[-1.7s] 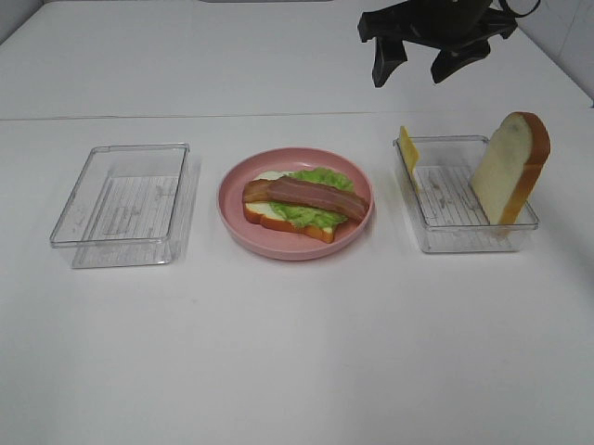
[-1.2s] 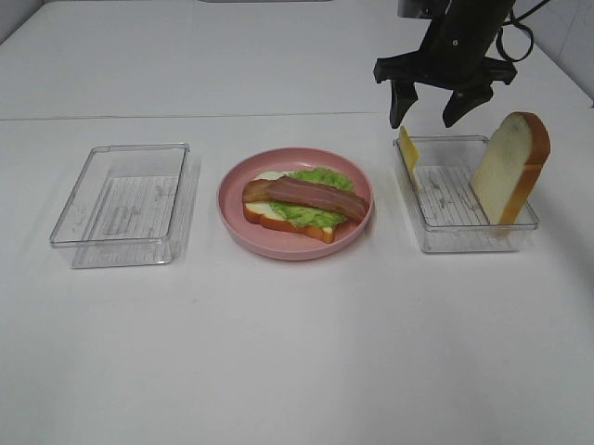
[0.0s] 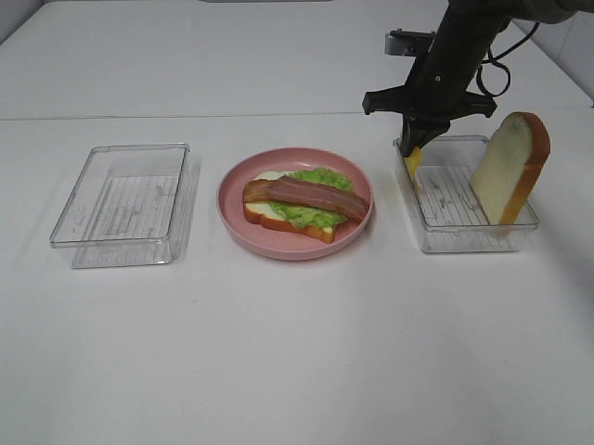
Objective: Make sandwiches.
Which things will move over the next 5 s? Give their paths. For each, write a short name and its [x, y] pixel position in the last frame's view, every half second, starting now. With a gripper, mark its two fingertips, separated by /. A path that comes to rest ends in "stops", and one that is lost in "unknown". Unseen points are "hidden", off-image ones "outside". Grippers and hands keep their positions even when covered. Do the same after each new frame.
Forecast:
yellow cheese slice: [411, 159] [376, 129] [341, 99] [280, 140] [269, 167] [283, 181] [289, 190] stops
black robot gripper: [405, 157]/[415, 152] [371, 123]/[379, 118] [337, 89]/[343, 84] [279, 128]/[284, 125] [268, 158]/[274, 154] [294, 171]/[303, 168] [292, 158]/[337, 167] [365, 103]/[417, 99] [444, 81]/[503, 71] [504, 80]/[569, 83] [496, 123]/[558, 131]

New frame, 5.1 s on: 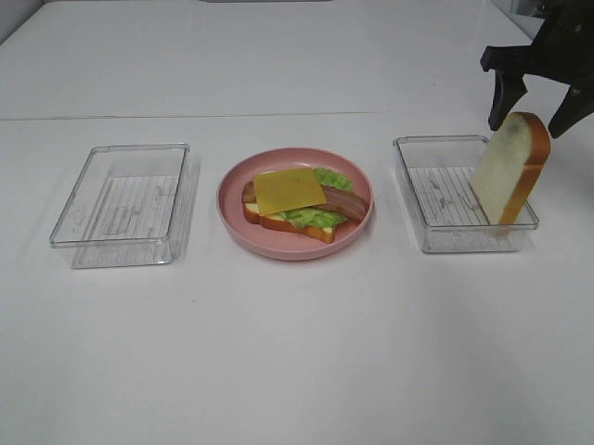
white bread slice: [510, 169] [510, 169] [491, 114] [420, 111] [332, 132] [284, 159] [289, 167] [295, 174] [300, 179] stops
black robot gripper: [493, 130]/[554, 138] [504, 148]/[535, 141] [493, 91]/[518, 85] [427, 87]/[449, 89] [343, 110]/[362, 119] [299, 139]/[316, 152] [303, 148]/[320, 161] [305, 155]/[333, 175] [303, 160]/[351, 192] [325, 158]/[379, 185] [383, 128]/[448, 139]

